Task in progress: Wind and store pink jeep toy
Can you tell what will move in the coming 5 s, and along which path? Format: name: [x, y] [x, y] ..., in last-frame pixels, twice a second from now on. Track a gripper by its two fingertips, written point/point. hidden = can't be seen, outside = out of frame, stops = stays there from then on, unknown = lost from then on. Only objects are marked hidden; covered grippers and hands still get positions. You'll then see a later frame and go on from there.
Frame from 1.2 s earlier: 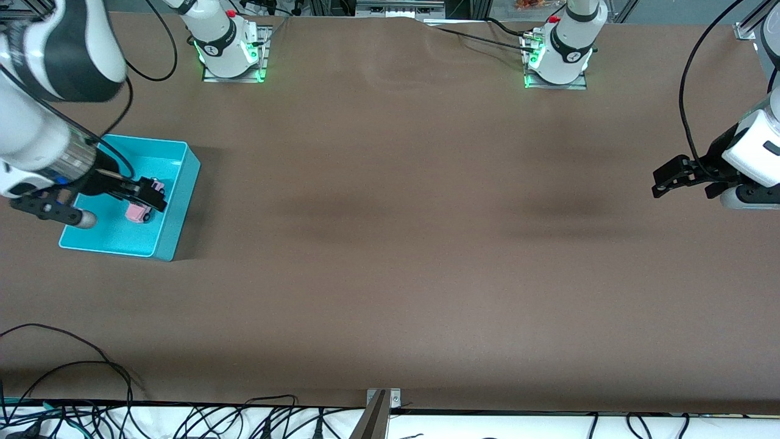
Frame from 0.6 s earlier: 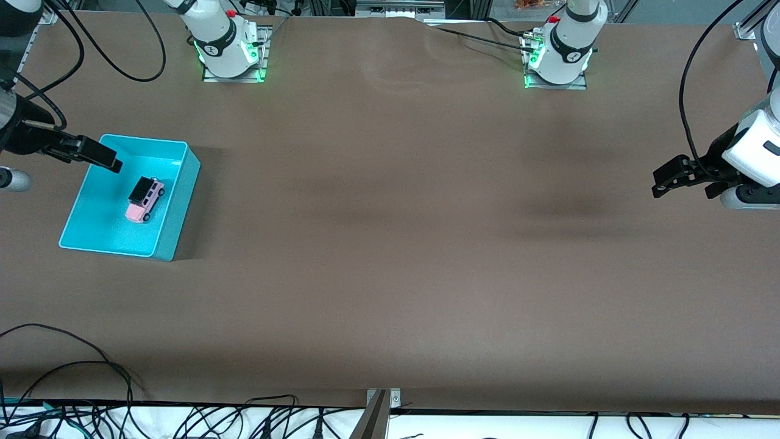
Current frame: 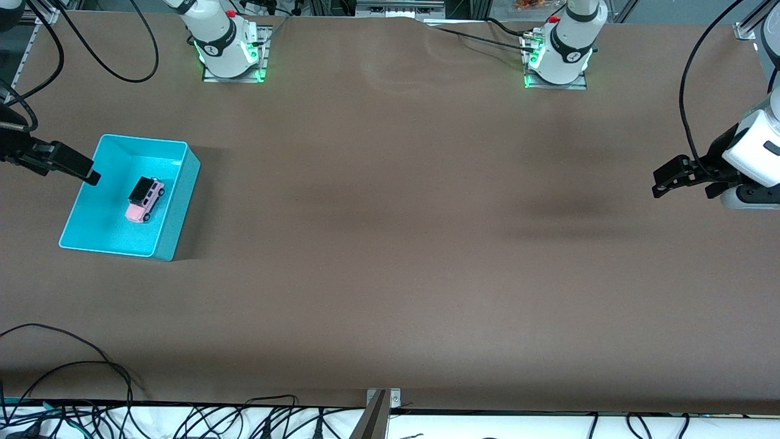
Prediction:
robot's right gripper: [50, 172]/[95, 181] [55, 173]/[99, 182] [68, 166]/[114, 169] [71, 154]/[119, 153] [71, 153]/[119, 153] [73, 153]/[121, 153] [70, 153]/[117, 153] stops

